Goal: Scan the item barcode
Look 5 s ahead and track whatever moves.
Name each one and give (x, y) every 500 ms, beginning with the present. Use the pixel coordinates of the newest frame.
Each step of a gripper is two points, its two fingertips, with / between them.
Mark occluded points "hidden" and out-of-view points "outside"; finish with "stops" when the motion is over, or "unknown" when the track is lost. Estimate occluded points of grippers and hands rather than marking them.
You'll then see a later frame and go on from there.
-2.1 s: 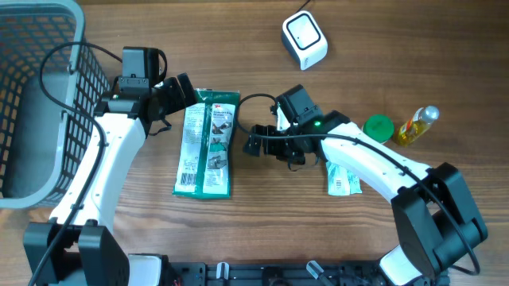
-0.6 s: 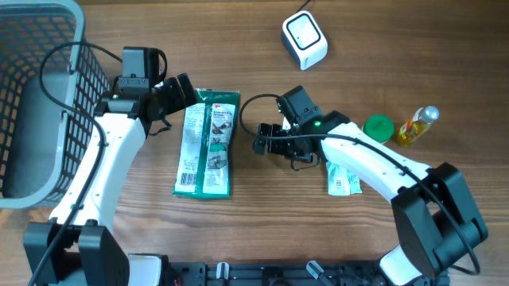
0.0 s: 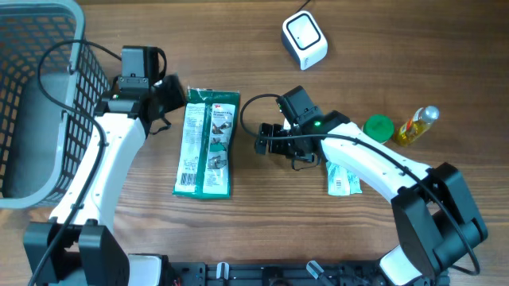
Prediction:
green and white 3M packet: (206, 144) (206, 144) (235, 152) (243, 156) (241, 154) (243, 154) (251, 155) (251, 155) (252, 154) (257, 151) (257, 151)
robot's left gripper: (160, 98)/(180, 91) (182, 136)/(182, 136) (214, 146)/(214, 146) (225, 148)/(226, 148) (205, 148)/(205, 148) (205, 164)/(206, 164) (215, 175)/(217, 174) (228, 152)/(228, 152) (229, 156)/(229, 156) (235, 152)/(235, 152) (235, 152)/(235, 152)
robot's right gripper: (256, 145)/(289, 152) (256, 145)/(290, 151) (257, 145)/(290, 152) (257, 151)/(290, 157) (257, 151)/(290, 158) (257, 152)/(291, 158) (258, 153)/(292, 160) (258, 153)/(292, 160) (258, 153)/(292, 160) (258, 154)/(292, 160) (268, 162)/(290, 167)

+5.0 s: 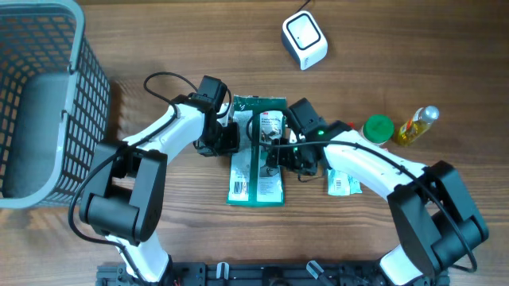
green and white 3M packet: (257, 151) (257, 152) (257, 152) (255, 152) (257, 152) (257, 152) (257, 152) (259, 152) (268, 132) (283, 78) (298, 25)
robot's left gripper: (235, 152)/(235, 152) (235, 152)/(235, 152) (235, 152)/(235, 152) (235, 152)/(235, 152) (235, 152)/(235, 152) (234, 150)/(234, 150) (177, 126)/(179, 125) (150, 133)/(184, 120) stops
robot's right gripper: (268, 162)/(290, 167) (258, 165)/(273, 170) (251, 163)/(267, 169) (248, 167)/(254, 170) (252, 169)/(253, 169) (252, 169)/(252, 169) (252, 169)/(252, 169) (252, 169)/(252, 169) (267, 138)/(268, 138) (293, 37)/(294, 37) (293, 3)/(293, 3)

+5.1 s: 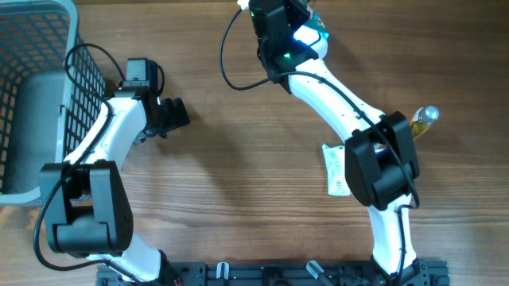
green and white 3M packet: (301, 14) (296, 51) (291, 87) (286, 123) (284, 133) (283, 143) (282, 149) stops
robot's right gripper: outside (284, 26)/(285, 26) (285, 23)/(285, 23) (282, 141)/(284, 141) (271, 143)/(307, 137) (251, 101)/(285, 95) (252, 93)/(287, 86) (324, 100)/(370, 75) (422, 196)/(470, 176) (394, 165)/(459, 146) (353, 150)/(398, 137)

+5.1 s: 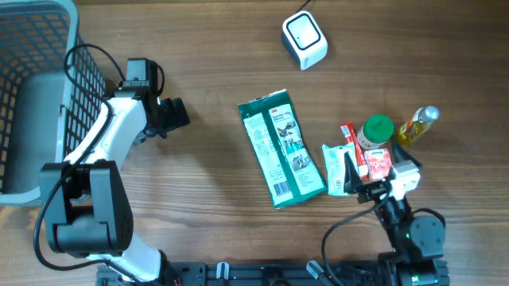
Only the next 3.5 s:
robot's left gripper: (149, 133)/(183, 120) (149, 133)/(183, 120) (149, 133)/(183, 120) (149, 133)/(183, 120) (84, 108)/(133, 93) (84, 194)/(133, 186) (80, 145)/(132, 153) (133, 149)/(171, 145)

